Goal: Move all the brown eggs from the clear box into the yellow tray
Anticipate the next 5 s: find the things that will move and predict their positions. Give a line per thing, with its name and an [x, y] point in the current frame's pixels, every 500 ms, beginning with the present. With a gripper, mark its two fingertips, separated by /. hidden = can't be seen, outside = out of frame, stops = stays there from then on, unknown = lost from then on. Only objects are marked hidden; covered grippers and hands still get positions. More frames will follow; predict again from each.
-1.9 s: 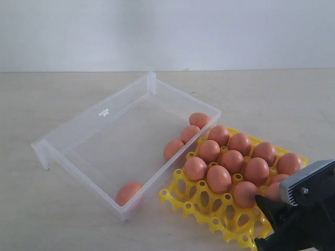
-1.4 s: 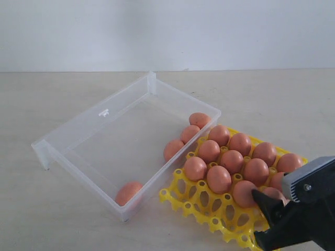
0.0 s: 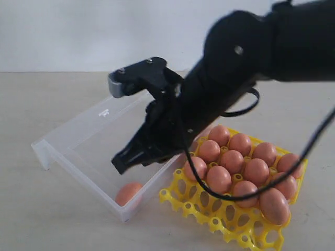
brown egg: [129, 195] [129, 195] [130, 195] [137, 187] [140, 182] [139, 181] [138, 178] hidden [212, 153] [188, 173] [184, 177]
robot's right gripper: [142, 158]/[143, 157] [121, 172]/[137, 157] [131, 194]/[147, 177] [131, 200]/[144, 182] [123, 187]/[138, 170] [126, 191]/[142, 177] [118, 172]/[135, 159] [128, 55]/[153, 47] [197, 158]/[218, 145] [170, 179]/[188, 163] [163, 185]/[180, 170]

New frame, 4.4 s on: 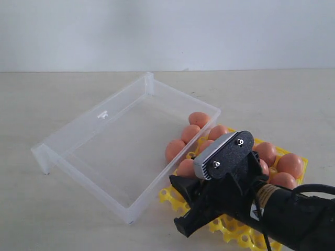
brown egg: [189, 172] [185, 176] [180, 180] [179, 183] [180, 185] stops
brown egg: [175, 151] [175, 151] [175, 151] [175, 151] [175, 151] [175, 151] [175, 151] [175, 151] [172, 154] [170, 155] [169, 155]
robot's right gripper: [174, 179]/[192, 163] [167, 186]/[184, 171] [164, 189]/[180, 172] [161, 186]/[180, 167] [162, 126]/[186, 112] [194, 68]/[195, 67] [156, 93]/[157, 93] [167, 153]/[186, 138] [147, 147]/[172, 138] [153, 150]/[177, 140] [154, 157]/[173, 141]

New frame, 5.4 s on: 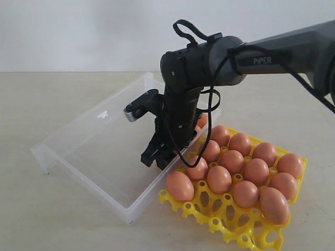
brown egg: [169, 156] hidden hidden [202, 170] [201, 184] [199, 189] [198, 193] [198, 196] [201, 201] [206, 202] [207, 202]
robot's right gripper: [162, 166]/[175, 153] [133, 68]/[153, 58] [194, 111]/[217, 103] [189, 182]/[208, 170] [186, 192]/[204, 180] [184, 203]/[201, 188] [184, 205]/[201, 189] [183, 209]/[199, 191] [180, 213]/[200, 190] [181, 174]/[205, 154] [171, 111]/[189, 104]

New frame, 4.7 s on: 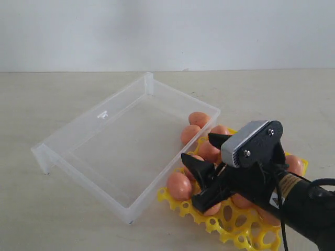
clear plastic box: [127, 147] [127, 147] [127, 147] [127, 147] [127, 147] [128, 146] [131, 143] [133, 140] [128, 139] [109, 136] [105, 136]
brown egg: [191, 135] [191, 135] [191, 135] [191, 135] [191, 135] [190, 136] [192, 134] [193, 132] [189, 132] [168, 134] [154, 140]
brown egg: [199, 120] [199, 120] [199, 120] [199, 120] [199, 120] [200, 120] [203, 119] [204, 117] [202, 118] [181, 120] [164, 124]
robot's right gripper: [183, 157]/[208, 138] [154, 101]/[169, 91] [179, 129]/[191, 118] [181, 113]/[192, 101] [187, 123]/[198, 111] [191, 120]/[201, 108] [194, 120]/[206, 110] [196, 124]/[207, 113] [195, 124]/[206, 114] [168, 120]/[181, 113] [154, 113]/[157, 111]

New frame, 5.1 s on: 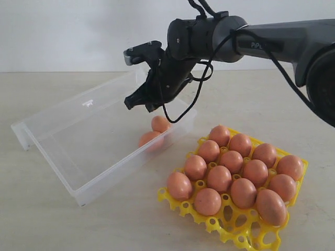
brown egg: [151, 141] [148, 146] [146, 149] stops
brown egg: [161, 124] [162, 129] [163, 132] [160, 115] [155, 61] [223, 137] [239, 180] [238, 201] [234, 205] [230, 209] [232, 216]
robot's right gripper: [149, 107]/[150, 107] [145, 117]/[156, 109] [149, 139]/[162, 127] [148, 130]/[160, 120] [125, 49]/[143, 43] [215, 120]/[239, 110] [234, 184]/[256, 173] [214, 205]/[233, 190] [212, 208]/[231, 193] [210, 211]/[228, 194] [209, 216]/[233, 194]

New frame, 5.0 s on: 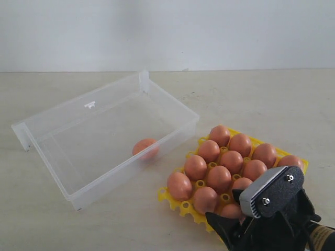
clear plastic box: [105, 139] [105, 139] [105, 139] [105, 139] [105, 139] [105, 139] [109, 144] stops
brown egg: [146, 149] [146, 149] [146, 149] [146, 149] [146, 149] [146, 149] [158, 148] [162, 146] [163, 145] [159, 149] [158, 148]
robot's right gripper: [209, 216]/[233, 194] [215, 151]/[241, 142] [138, 122]/[145, 114] [116, 119]/[122, 95] [115, 133]/[124, 104] [121, 148]/[134, 125] [143, 155]/[153, 131] [133, 123]/[151, 103] [146, 137]/[170, 123] [147, 155]/[170, 140] [147, 156]/[168, 142]

